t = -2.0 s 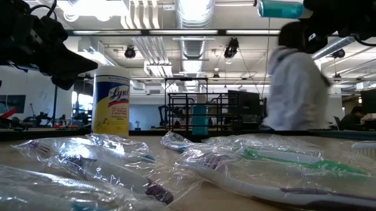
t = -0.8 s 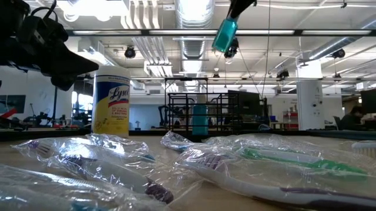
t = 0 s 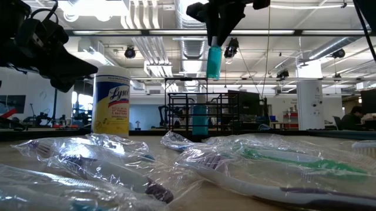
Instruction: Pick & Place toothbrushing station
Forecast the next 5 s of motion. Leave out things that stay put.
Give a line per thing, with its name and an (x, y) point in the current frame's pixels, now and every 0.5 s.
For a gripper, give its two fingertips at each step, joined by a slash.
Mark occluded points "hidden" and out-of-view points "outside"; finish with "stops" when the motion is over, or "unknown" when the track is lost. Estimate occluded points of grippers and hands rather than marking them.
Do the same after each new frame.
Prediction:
teal mouthwash bottle: (214, 59) (213, 63) (211, 67) (210, 71) (209, 74) (209, 75) (210, 76) (213, 77) (213, 86) (213, 96) (211, 108)
robot's right gripper: (218, 45)/(213, 46) (217, 49)/(211, 49) (214, 57)/(207, 58) (213, 59)/(206, 60) (213, 62)/(207, 63) (216, 66)/(209, 67) (217, 65)/(210, 65) (220, 66)/(213, 66) (221, 67)/(214, 67) (220, 80)/(212, 80) (216, 96)/(209, 96)

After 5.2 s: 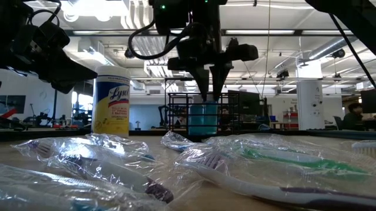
robot's left gripper: (93, 81)/(92, 81) (93, 81)/(92, 80) (93, 81)/(92, 80) (93, 81)/(92, 80) (93, 81)/(92, 81) (94, 77)/(94, 76) (96, 78)/(96, 77) (120, 92)/(120, 92) (155, 119)/(155, 119) (158, 130)/(159, 130) (159, 136)/(159, 136)
robot's right gripper: (216, 101)/(209, 101) (217, 102)/(208, 103) (217, 102)/(207, 103) (218, 88)/(208, 88) (207, 31)/(203, 33) (237, 31)/(237, 31) (265, 70)/(265, 70) (272, 98)/(272, 98) (261, 108)/(262, 108) (251, 136)/(251, 136) (241, 142)/(241, 142)

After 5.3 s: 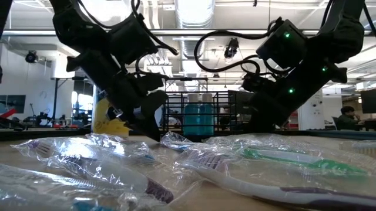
robot's left gripper: (162, 137)/(163, 137) (162, 137)/(163, 138) (161, 128)/(161, 128) (143, 102)/(143, 101) (131, 58)/(131, 57) (103, 54)/(102, 53) (87, 54)/(85, 53) (84, 59)/(83, 57) (83, 61)/(82, 59) (81, 68)/(79, 67) (78, 73)/(77, 72)
robot's right gripper: (239, 143)/(239, 143) (240, 143)/(240, 143) (250, 128)/(250, 128) (263, 87)/(263, 87) (278, 63)/(278, 63) (271, 61)/(271, 61) (301, 57)/(301, 57) (284, 79)/(284, 81) (240, 105)/(247, 110) (224, 135)/(235, 137) (223, 149)/(234, 150)

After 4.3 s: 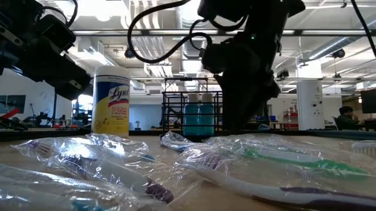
wrapped green toothbrush: (258, 145) (258, 145) (251, 112) (239, 55) (239, 9) (275, 3) (289, 7) (280, 10) (245, 19) (226, 40) (221, 63)
wrapped blue toothbrush: (199, 149) (199, 149) (197, 150) (193, 150) stops
robot's left gripper: (82, 64)/(81, 62) (78, 73)/(77, 72) (78, 73)/(77, 71) (78, 72)/(77, 71) (80, 72)/(78, 71) (81, 73)/(79, 71) (80, 73)/(79, 72) (101, 71)/(100, 70) (102, 71)/(101, 70) (99, 73)/(99, 72) (99, 73)/(99, 72)
robot's right gripper: (226, 127)/(236, 129) (220, 143)/(233, 145) (228, 150)/(234, 150) (217, 109)/(218, 109) outside outside outside outside outside (223, 28)/(223, 29) (215, 52)/(216, 52)

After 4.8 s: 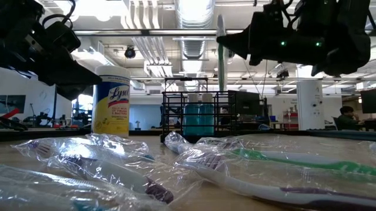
wrapped green toothbrush: (222, 55) (219, 74) (218, 90) (219, 92) stops
robot's left gripper: (99, 73)/(99, 72) (99, 74)/(99, 73) (98, 78)/(97, 77) (98, 78)/(97, 78) (98, 78)/(97, 77) (98, 77)/(97, 76) (98, 78)/(97, 76) (98, 78)/(98, 77) (98, 80)/(97, 79) (95, 83)/(94, 82) (94, 84)/(93, 83)
robot's right gripper: (218, 40)/(218, 40) (210, 65)/(211, 65) (210, 74)/(211, 75) (209, 78)/(211, 79) (212, 59)/(215, 63) (255, 18)/(254, 25) (277, 42)/(276, 44) (274, 58)/(274, 58) (227, 51)/(227, 51) (160, 71)/(160, 71) (113, 112)/(113, 112)

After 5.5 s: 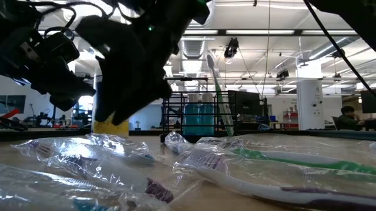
wrapped blue toothbrush: (120, 149) (114, 112) (107, 74) (102, 45) hidden (193, 8) (182, 12) (180, 12) (180, 13) (178, 13) (173, 9)
wrapped blue toothbrush: (190, 151) (196, 149) (201, 148) (206, 147) stops
robot's left gripper: (93, 86)/(92, 85) (86, 85)/(85, 84) (86, 86)/(85, 84) (89, 80)/(88, 79) (86, 75)/(85, 74) (110, 13)/(109, 11) (145, 2)/outside outside outside outside outside
robot's right gripper: (98, 115)/(113, 120) (97, 153)/(116, 155) (106, 145)/(107, 145) outside outside outside outside outside outside outside outside

